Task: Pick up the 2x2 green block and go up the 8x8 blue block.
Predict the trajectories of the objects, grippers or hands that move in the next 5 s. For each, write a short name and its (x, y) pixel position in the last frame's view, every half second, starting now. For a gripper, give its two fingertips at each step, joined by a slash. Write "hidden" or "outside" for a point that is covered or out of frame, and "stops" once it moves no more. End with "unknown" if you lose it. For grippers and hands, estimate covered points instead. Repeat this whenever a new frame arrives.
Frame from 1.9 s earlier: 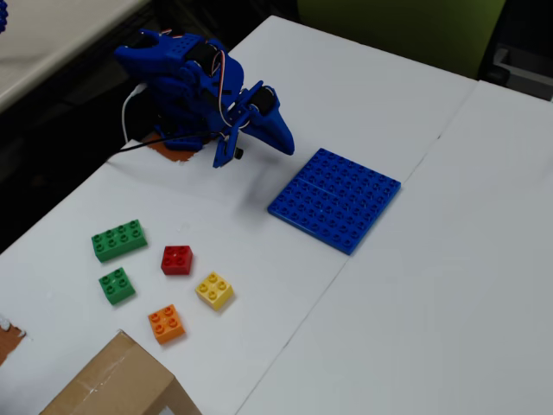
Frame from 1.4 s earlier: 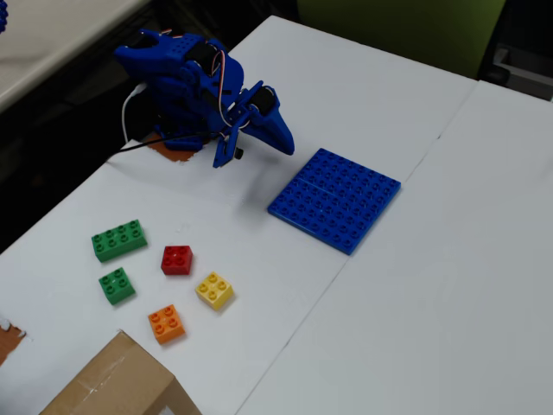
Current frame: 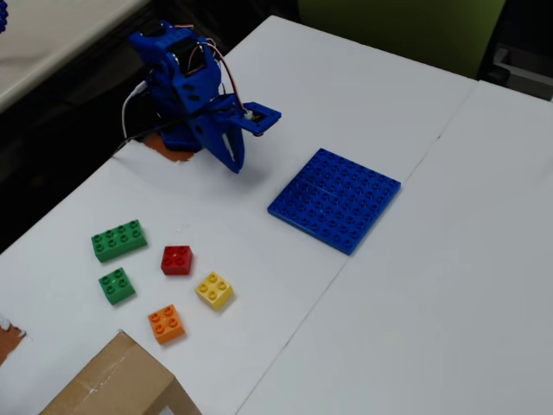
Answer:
green 2x2 block: (117, 286) (117, 286) (117, 286) (117, 286) (117, 286) (117, 286) (117, 286) (117, 286) (117, 286) (117, 286) (121, 260)
blue robot gripper: (237, 173)/(241, 168) (198, 149)/(203, 144) (164, 175)/(180, 166) (117, 233)/(143, 214) (107, 266)/(135, 246) (102, 291)/(130, 269) (103, 295)/(130, 274) (104, 296)/(125, 277) (105, 295)/(123, 280) (105, 294)/(123, 279) (108, 268)/(127, 253)

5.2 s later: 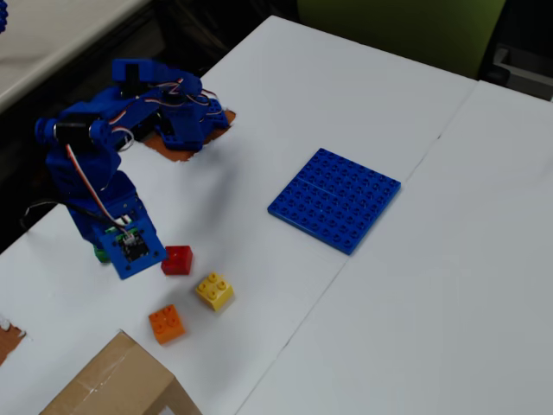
green 2x2 block: (124, 244) (232, 172) (314, 83) (339, 88) (337, 106) (335, 125) (333, 143) stops
blue robot gripper: (110, 252)/(130, 237) (216, 182)/(244, 163) (302, 95)/(319, 71) (329, 100)/(340, 76) (327, 118)/(339, 95) (325, 136)/(338, 114) (322, 154)/(337, 132) stops

